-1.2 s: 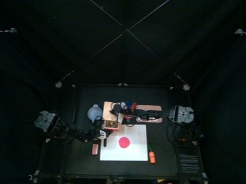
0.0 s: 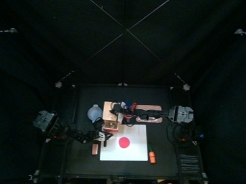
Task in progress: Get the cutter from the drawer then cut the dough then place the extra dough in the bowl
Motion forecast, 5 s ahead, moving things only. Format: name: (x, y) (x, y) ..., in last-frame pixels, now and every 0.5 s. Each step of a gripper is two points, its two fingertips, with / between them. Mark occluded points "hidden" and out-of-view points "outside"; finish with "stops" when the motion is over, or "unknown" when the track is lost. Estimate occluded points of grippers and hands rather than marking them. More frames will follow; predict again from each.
left gripper: (112, 134)/(112, 136) (107, 138)/(107, 140) (104, 133)/(104, 138) (104, 129)/(105, 132) (105, 127)/(106, 130) (104, 124)/(105, 128) (103, 121)/(104, 125) (101, 121)/(102, 125) (99, 122)/(99, 126) stops
right gripper: (111, 113)/(110, 111) (111, 113)/(110, 111) (112, 114)/(111, 111) (112, 114)/(112, 111) (112, 115)/(112, 111) (111, 120)/(111, 115) (110, 123)/(111, 119) (110, 124)/(111, 120) (110, 126)/(110, 122) stops

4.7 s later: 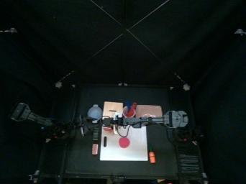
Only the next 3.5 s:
right gripper: (111, 127)/(111, 123) (111, 127)/(112, 123) (112, 127)/(112, 123) (111, 127)/(112, 123) (111, 126)/(112, 124) (112, 126)/(112, 124) (112, 125)/(112, 123) (124, 129)/(125, 128)

